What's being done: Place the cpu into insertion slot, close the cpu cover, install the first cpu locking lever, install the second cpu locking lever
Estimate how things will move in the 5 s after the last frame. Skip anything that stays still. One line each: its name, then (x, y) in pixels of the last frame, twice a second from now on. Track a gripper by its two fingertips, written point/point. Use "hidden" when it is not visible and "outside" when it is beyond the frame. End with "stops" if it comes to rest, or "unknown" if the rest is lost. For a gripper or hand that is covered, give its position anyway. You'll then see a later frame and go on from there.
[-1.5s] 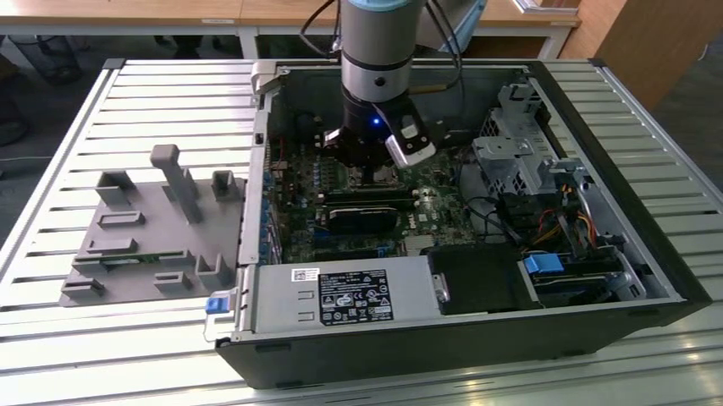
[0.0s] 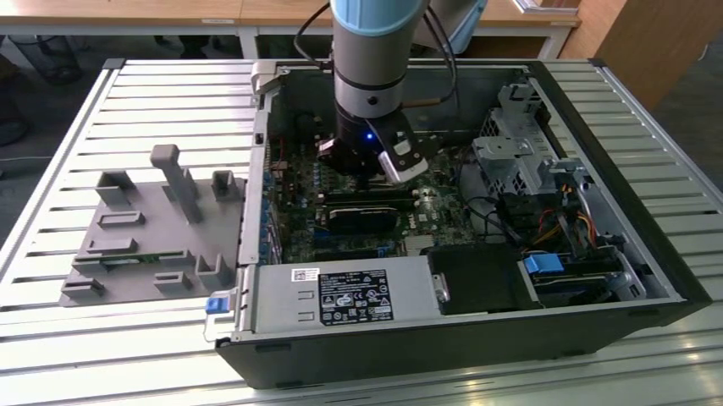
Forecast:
gripper: (362, 193)/(362, 193) (357, 195)/(356, 195) (356, 193)/(356, 193) (355, 195)/(355, 195) (354, 197)/(353, 197) (353, 197)/(352, 197) (351, 196)/(351, 196) stops

